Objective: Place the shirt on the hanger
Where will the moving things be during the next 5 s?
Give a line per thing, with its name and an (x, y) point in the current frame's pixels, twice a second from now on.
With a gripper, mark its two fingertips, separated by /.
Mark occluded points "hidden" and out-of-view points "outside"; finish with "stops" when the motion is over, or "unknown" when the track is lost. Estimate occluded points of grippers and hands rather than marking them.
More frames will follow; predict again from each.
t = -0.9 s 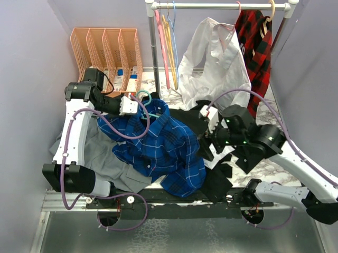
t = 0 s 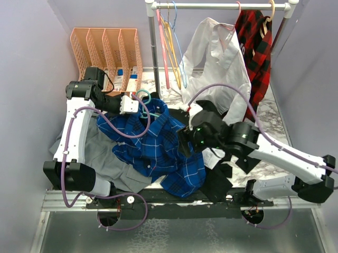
blue plaid shirt: (157, 147) (157, 147) (158, 148) (159, 149) (159, 149) (159, 150) (159, 150) (159, 150) (159, 150) (162, 152) (166, 149)
teal hanger: (148, 112) (148, 112) (152, 116) (155, 118) (155, 118) (157, 120) (159, 121) (160, 122) (160, 123) (171, 130) (183, 127)
robot's left gripper: (132, 112)/(132, 113) (131, 112)/(131, 113) (136, 116)/(136, 117) (139, 116)/(139, 117) (139, 115)/(139, 116) (141, 119)/(141, 120) (143, 119)/(143, 120) (144, 119)/(144, 120) (144, 120)/(144, 121) (135, 103)/(134, 123) (132, 90)/(133, 111)
robot's right gripper: (180, 148)/(193, 139) (196, 140)/(197, 139) (188, 136)/(189, 136) (187, 144)/(200, 129) (182, 153)/(192, 135) (179, 138)/(185, 127) (177, 144)/(178, 139) (171, 143)/(173, 138) (172, 138)/(172, 136) (191, 143)/(192, 142) (203, 142)/(204, 141)

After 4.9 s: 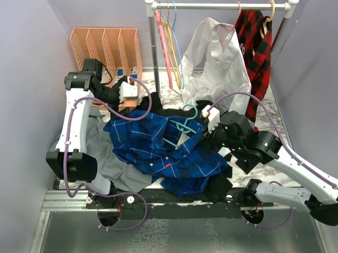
blue plaid shirt: (165, 150) (174, 144) (176, 133) (176, 119) (178, 105) (181, 94) (179, 94) (178, 95) (178, 96) (180, 97) (188, 102)
teal hanger: (180, 129) (200, 119) (205, 95) (207, 68) (209, 43) (214, 30) (208, 29) (206, 29) (206, 30) (208, 30) (215, 31)
light blue wire hanger: (176, 49) (175, 49) (174, 49) (173, 49) (173, 49) (174, 49) (177, 49) (179, 49) (181, 49) stops
robot's left gripper: (131, 96)/(132, 117) (129, 57)/(142, 76) (111, 36)/(133, 48) (100, 35)/(125, 43) (103, 36)/(127, 44) (104, 37)/(128, 45) (106, 38)/(129, 47) (109, 42)/(131, 50) (111, 44)/(132, 52) (113, 45)/(134, 53) (111, 48)/(132, 55)
robot's right gripper: (200, 142)/(201, 141) (220, 133)/(222, 133) (231, 107)/(233, 107) (222, 77)/(224, 76) (228, 56)/(230, 55) (233, 42)/(235, 41) (222, 39)/(224, 38) (225, 35)/(227, 34) (220, 44)/(222, 43) (221, 47)/(242, 41) (258, 29)/(284, 38)

